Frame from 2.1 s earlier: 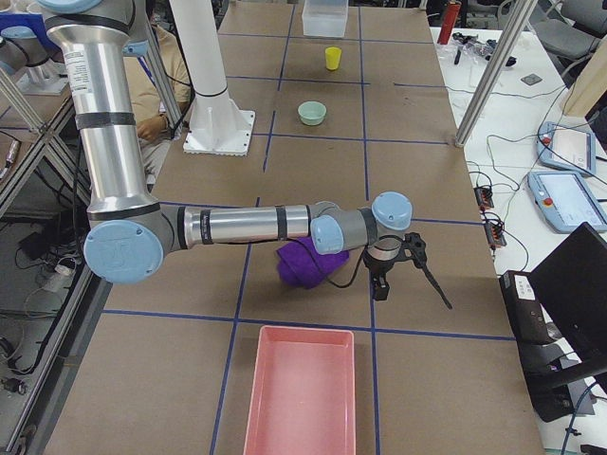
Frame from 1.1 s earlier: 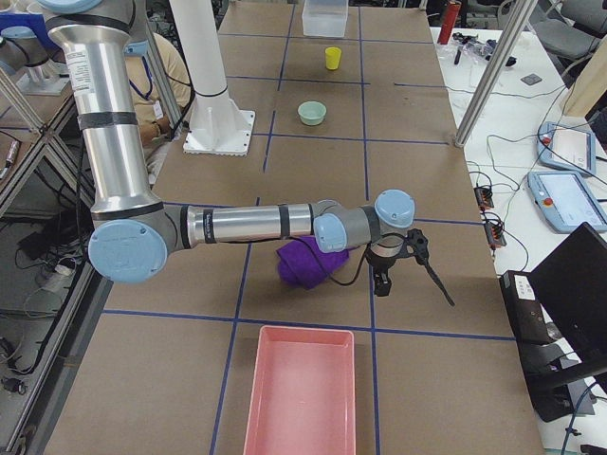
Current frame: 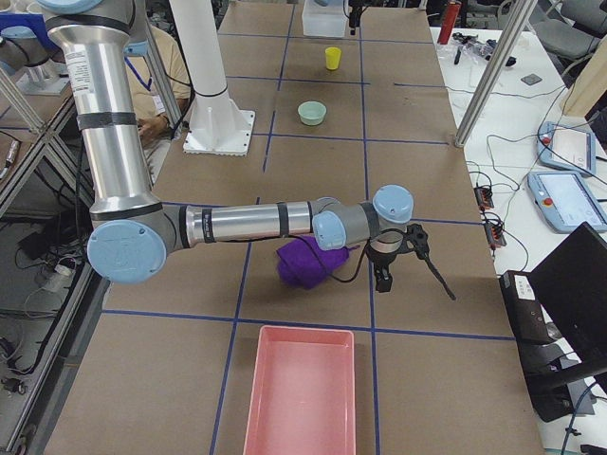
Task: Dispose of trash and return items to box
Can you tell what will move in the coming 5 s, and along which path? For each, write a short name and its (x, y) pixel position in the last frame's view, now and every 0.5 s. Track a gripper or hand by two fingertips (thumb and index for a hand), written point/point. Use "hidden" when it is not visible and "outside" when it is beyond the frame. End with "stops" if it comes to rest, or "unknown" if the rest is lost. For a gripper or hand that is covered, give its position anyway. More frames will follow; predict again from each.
yellow cup: (333, 58) (333, 58) (333, 58) (334, 55) (334, 51) (338, 37) (349, 3) (342, 9) (334, 18) (330, 24) (330, 25)
hand on the right: (138, 125)/(136, 134) (139, 128)/(136, 136) (141, 128)/(139, 137) (140, 128)/(138, 137) (138, 128)/(135, 137) (136, 129)/(134, 139) (136, 132)/(134, 146) (137, 133)/(135, 147) (138, 135)/(137, 149) stops
robot's left gripper: (356, 22)/(352, 30) (344, 36)/(340, 44) (338, 41)/(334, 49) (335, 45)/(331, 53) (331, 52)/(331, 54) (342, 26)/(342, 26) outside outside (331, 9)/(331, 9) (333, 15)/(331, 17) (348, 3)/(344, 9)
robot's right gripper: (373, 260)/(380, 289) (372, 260)/(379, 288) (372, 259)/(379, 287) (371, 257)/(378, 286) (371, 258)/(377, 287) (367, 252)/(374, 281) (358, 243)/(366, 271) (353, 227)/(357, 254) (347, 225)/(351, 252) (340, 222)/(343, 248) (326, 226)/(326, 250)

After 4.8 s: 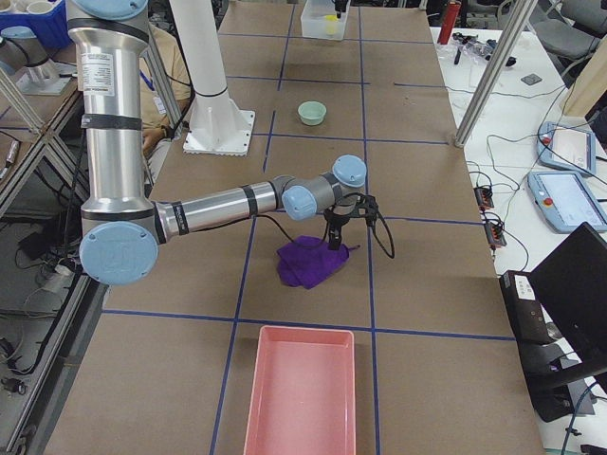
pale green bowl: (312, 113) (312, 113) (312, 113) (312, 113) (312, 113) (312, 113) (312, 113) (312, 113) (313, 113) (314, 113) (326, 95)
purple cloth: (310, 261) (310, 261) (310, 261) (310, 261) (309, 262) (316, 258) (328, 249) (337, 246) (333, 282) (328, 318) (313, 358)
robot's left gripper: (342, 8)/(337, 14) outside/(354, 3) (355, 17)/(355, 23) (350, 32)/(351, 37) (346, 41)/(347, 47) (337, 56)/(340, 62) (319, 80)/(322, 89) (311, 92)/(313, 102) (311, 98)/(313, 107) (311, 104)/(312, 106) (313, 99)/(313, 100)
robot's right gripper: (331, 224)/(331, 249) (320, 232)/(321, 254) (314, 242)/(315, 264) (312, 249)/(312, 269) (310, 258)/(310, 267) (312, 256)/(312, 257) (324, 239)/(324, 241) (342, 232)/(342, 234) (350, 247)/(350, 249) (338, 292)/(338, 295) (314, 347)/(314, 350)

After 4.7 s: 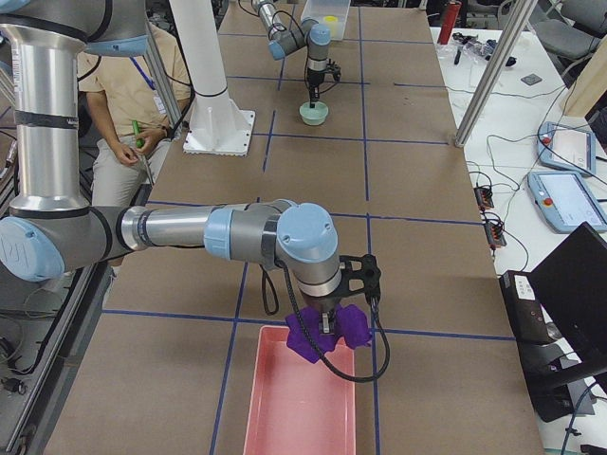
pale green bowl: (314, 113) (333, 85) (351, 57) (362, 24) (355, 10) (341, 6) (326, 1) (325, 8) (325, 15) stops
purple cloth: (326, 331) (306, 374) (288, 414) (293, 419) stops
hand on the left: (135, 153)/(137, 160) (135, 153)/(137, 160) (135, 153)/(137, 160) (135, 153)/(137, 160) (134, 153)/(136, 160) (133, 154)/(135, 161) (132, 154)/(134, 161) (135, 148)/(136, 155) (138, 140)/(138, 149) stops
robot's left gripper: (312, 104)/(312, 105) (318, 91)/(318, 91) (348, 50)/(348, 51) (363, 13)/(363, 13) outside outside outside outside outside outside outside/(344, 5)
robot's right gripper: (331, 315)/(331, 317) (302, 363)/(302, 366) (291, 401)/(291, 409) (299, 385)/(299, 420) (334, 320)/(336, 358) (350, 260)/(352, 293) (353, 243)/(354, 274) (353, 242)/(354, 273) (352, 241)/(352, 272) stops

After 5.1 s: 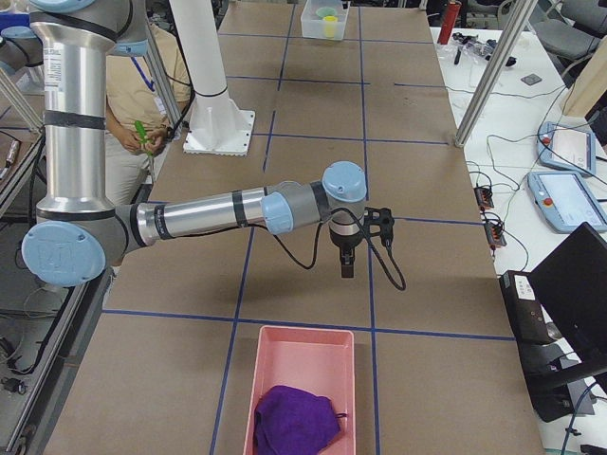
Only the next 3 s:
robot's left gripper: outside/(344, 4) outside outside outside outside outside outside
robot's right gripper: (348, 244)/(349, 274) (342, 248)/(344, 279) (335, 256)/(339, 287) (337, 263)/(340, 294) stops

